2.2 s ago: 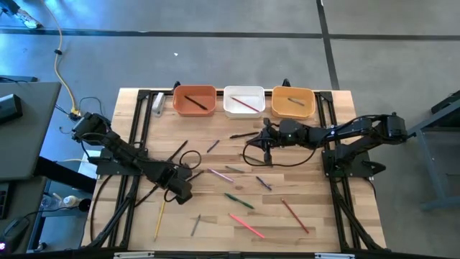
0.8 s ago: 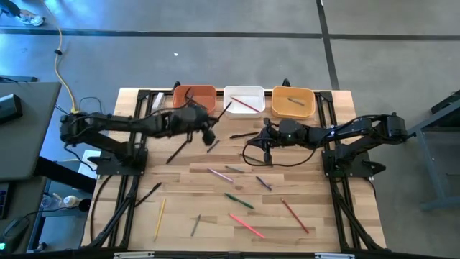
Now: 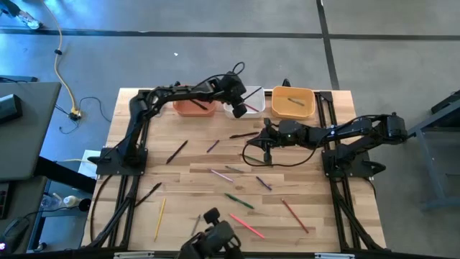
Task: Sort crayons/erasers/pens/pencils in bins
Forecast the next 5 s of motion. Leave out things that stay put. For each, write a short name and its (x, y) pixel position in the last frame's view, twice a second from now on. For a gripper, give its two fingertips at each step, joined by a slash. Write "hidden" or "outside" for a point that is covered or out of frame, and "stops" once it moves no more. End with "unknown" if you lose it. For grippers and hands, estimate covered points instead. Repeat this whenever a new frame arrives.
dark pencil: (248, 96) (246, 96) (244, 106) stops
black pen: (177, 152) (177, 152) (177, 152) (177, 152) (177, 152) (177, 152) (177, 152) (178, 152) hidden hidden (195, 104)
robot's left gripper: (242, 100)/(242, 100) (240, 100)/(241, 101) (239, 96)/(241, 99) (229, 106)/(229, 107) (197, 138)/(197, 138) (181, 144)/(181, 144) (181, 140)/(185, 144) (183, 144)/(186, 147) (191, 134)/(191, 134) (199, 90)/(199, 91) (202, 93)/(203, 94)
robot's right gripper: (247, 143)/(247, 143) (247, 143)/(247, 143) (248, 143)/(248, 143) (250, 142)/(250, 142) (253, 134)/(253, 134) stops

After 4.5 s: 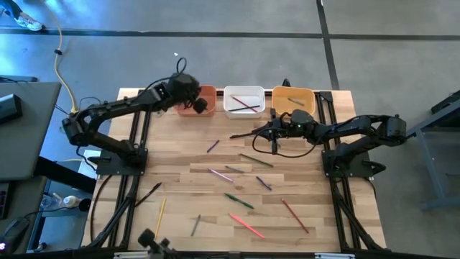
gray crayon: (234, 169) (234, 169) (234, 169) (234, 169) (234, 169) (234, 169) (234, 169) (234, 169) (234, 169) (237, 160) hidden
robot's left gripper: (199, 89)/(199, 89) (202, 94)/(203, 94) (201, 95)/(203, 97) (207, 93)/(207, 94) (209, 122)/(209, 122) (204, 131)/(204, 131) stops
robot's right gripper: (252, 132)/(252, 132) (252, 132)/(252, 132) (252, 132)/(252, 132) (252, 128)/(252, 128) (252, 130)/(252, 130) (258, 156)/(258, 156) (246, 167)/(247, 163) (238, 173)/(240, 166) (242, 170)/(243, 168) (244, 170)/(244, 169) (244, 156)/(245, 155)

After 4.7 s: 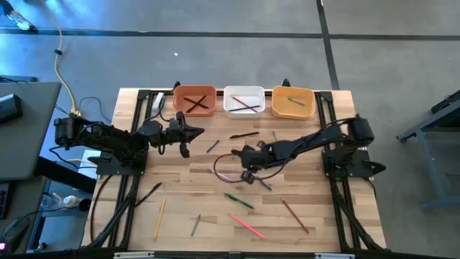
robot's right gripper: (245, 164)/(246, 163) (247, 143)/(248, 142) (281, 110)/(282, 109) (286, 103)/(287, 103) (287, 106)/(288, 106) (289, 107)/(293, 105) (295, 113)/(295, 113) (300, 131)/(300, 131) (304, 123)/(304, 123) (304, 121)/(304, 121) (283, 122)/(283, 122)

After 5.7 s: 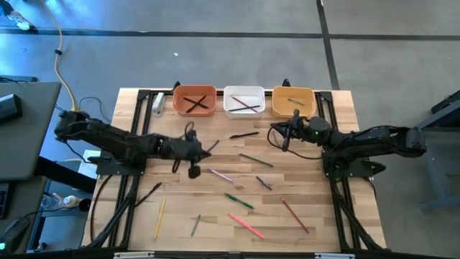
black pen: (148, 195) (148, 195) (148, 195) (148, 195) (148, 195) (148, 195) (167, 191) (190, 186) (211, 181) (225, 178) (228, 178)
robot's left gripper: (211, 156)/(211, 156) (181, 180)/(181, 180) (162, 188)/(162, 188) (160, 178)/(162, 183) (159, 179)/(162, 183) (160, 183)/(160, 183) (170, 183)/(170, 183) (198, 175)/(198, 175) (217, 167)/(217, 167) (227, 167)/(227, 167) (228, 166)/(228, 166)
robot's right gripper: (270, 125)/(270, 125) (269, 128)/(269, 128) (268, 131)/(268, 131) (267, 131)/(267, 131) (267, 131)/(267, 131) (267, 132)/(267, 132) (267, 132)/(267, 132) (267, 133)/(267, 133) (260, 162)/(260, 162) (234, 183)/(233, 176) (225, 183)/(225, 175)

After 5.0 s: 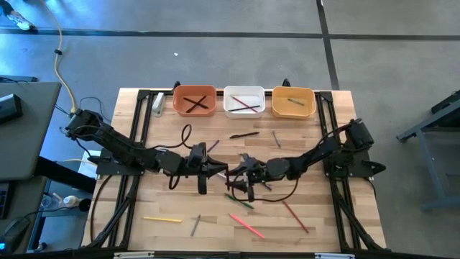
black pen: (228, 178) (228, 178) (226, 178) (217, 151) (208, 124) hidden hidden hidden (195, 101) stops
robot's left gripper: (228, 166)/(228, 166) (226, 165)/(226, 169) (231, 171)/(231, 178) (231, 173)/(231, 175) (220, 133)/(220, 135) (195, 89)/(196, 90) (200, 88)/(201, 89) (197, 91)/(199, 93) (205, 88)/(206, 89) (217, 112)/(217, 112) (212, 128)/(212, 128)
robot's right gripper: (225, 183)/(225, 175) (225, 181)/(225, 179) (224, 179)/(223, 178) (224, 183)/(224, 180) (227, 177)/(228, 168) (226, 152)/(227, 151) (227, 154)/(227, 154) (227, 155)/(227, 155) (231, 150)/(231, 150) (232, 154)/(232, 154) (221, 166)/(221, 166)

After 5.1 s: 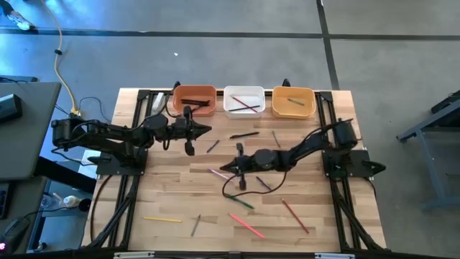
robot's right gripper: (220, 169)/(220, 169) (238, 172)/(238, 172) (264, 178)/(265, 177) (266, 186)/(268, 180) (266, 186)/(269, 181) (264, 179)/(264, 178) (271, 138)/(271, 137) (293, 98)/(293, 98) (289, 101)/(289, 101) (287, 104)/(289, 102) (285, 99)/(287, 98)

